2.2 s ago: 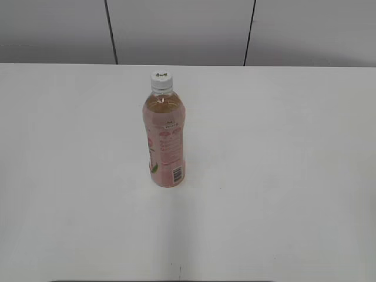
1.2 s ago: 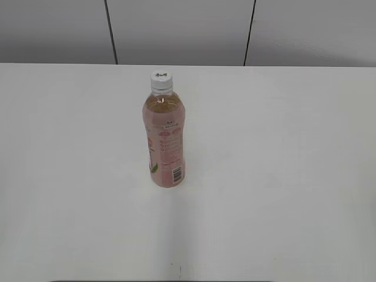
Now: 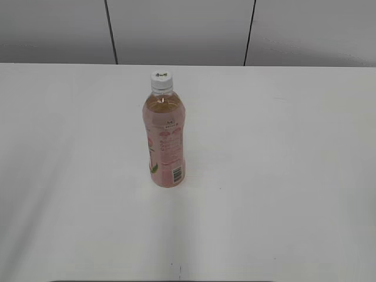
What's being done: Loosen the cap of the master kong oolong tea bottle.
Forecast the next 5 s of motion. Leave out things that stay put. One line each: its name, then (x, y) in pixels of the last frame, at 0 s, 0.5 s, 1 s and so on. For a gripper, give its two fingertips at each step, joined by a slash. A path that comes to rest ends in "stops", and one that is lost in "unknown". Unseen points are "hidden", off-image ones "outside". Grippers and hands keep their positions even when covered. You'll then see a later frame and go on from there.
robot's left gripper: outside outside outside outside (65, 127)/(94, 138) (116, 150)/(140, 163) (146, 123)/(167, 139) (162, 112)/(182, 128) (165, 118)/(180, 130) stops

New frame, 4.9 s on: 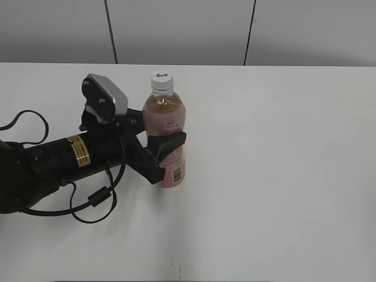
white bottle cap: (162, 80) (164, 81) (169, 86) stops
robot's right gripper: outside outside outside outside outside outside outside outside (373, 75)/outside (297, 67)/(312, 93) (218, 50)/(241, 70)

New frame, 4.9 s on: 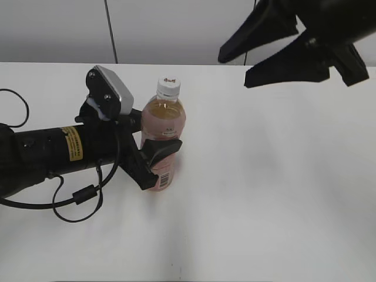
pink-labelled oolong tea bottle: (162, 139) (162, 139) (162, 139) (160, 137) (151, 130) (148, 126) stops
robot's left gripper: (163, 121)/(177, 136) (163, 121)/(177, 136) (163, 121)/(177, 136) (163, 121)/(177, 136) (152, 115)/(165, 131) (151, 111)/(165, 128) stops
robot's right gripper: (221, 58)/(243, 78) (175, 29)/(200, 46) (159, 69)/(183, 82) (160, 65)/(184, 78) (164, 66)/(188, 78) (162, 62)/(186, 74) (153, 76)/(177, 88) (156, 73)/(180, 85) (157, 74)/(178, 84) stops

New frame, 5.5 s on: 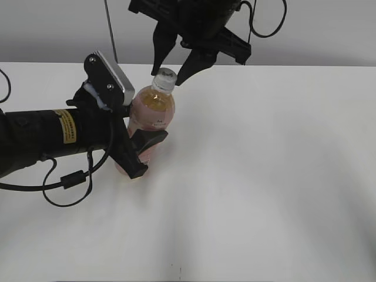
robot's right gripper: (158, 72)/(176, 80) (159, 78)/(171, 72) (167, 83)/(162, 68) (169, 83)/(157, 68) (161, 83)/(150, 67) (161, 88)/(151, 69) (162, 80)/(152, 52) (161, 51)/(194, 53) (147, 81)/(181, 94) (141, 74)/(171, 89) (150, 78)/(170, 86)

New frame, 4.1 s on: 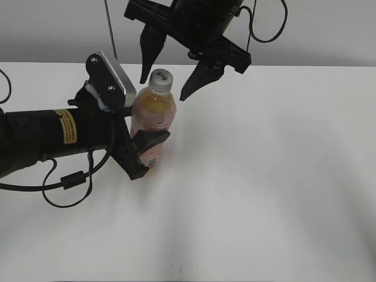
pink-labelled oolong tea bottle: (150, 125) (150, 125) (150, 125) (149, 125) (149, 125) (149, 122) (155, 118) (161, 114) (168, 113) (174, 132) (177, 141)
white bottle cap: (161, 80) (161, 79) (161, 79) (161, 79) (161, 78) (168, 77) (209, 86) (251, 95) (285, 111) (278, 165) (274, 190)
robot's left gripper: (153, 109)/(166, 126) (153, 109)/(166, 126) (152, 108)/(166, 126) (152, 109)/(166, 126) (152, 109)/(165, 127) (150, 109)/(164, 126) (151, 106)/(165, 122) (153, 90)/(170, 102) (167, 101)/(182, 112) (175, 121)/(189, 134) (178, 124)/(191, 138)
robot's right gripper: (146, 81)/(180, 95) (143, 75)/(170, 88) (150, 78)/(170, 86) (155, 85)/(169, 79) (168, 88)/(165, 73) (169, 83)/(159, 68) (166, 63)/(156, 46) (216, 47)/(223, 34) (280, 126)/(291, 118) (279, 180)/(289, 172) (267, 198)/(285, 186)

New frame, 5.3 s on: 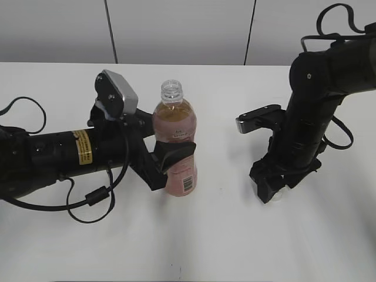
robot's left gripper: (177, 124)/(191, 139) (177, 121)/(194, 139) (152, 134)/(170, 151) (100, 111)/(121, 123) (30, 93)/(57, 92) outside/(12, 100) outside/(14, 139) outside outside outside outside
robot's right gripper: (265, 200)/(286, 186) (271, 183)/(294, 171) (280, 171)/(305, 159) (284, 163)/(309, 151) (283, 163)/(309, 150) (281, 160)/(306, 147) (277, 158)/(303, 148) (282, 161)/(310, 152) (338, 171)/(370, 159) outside outside

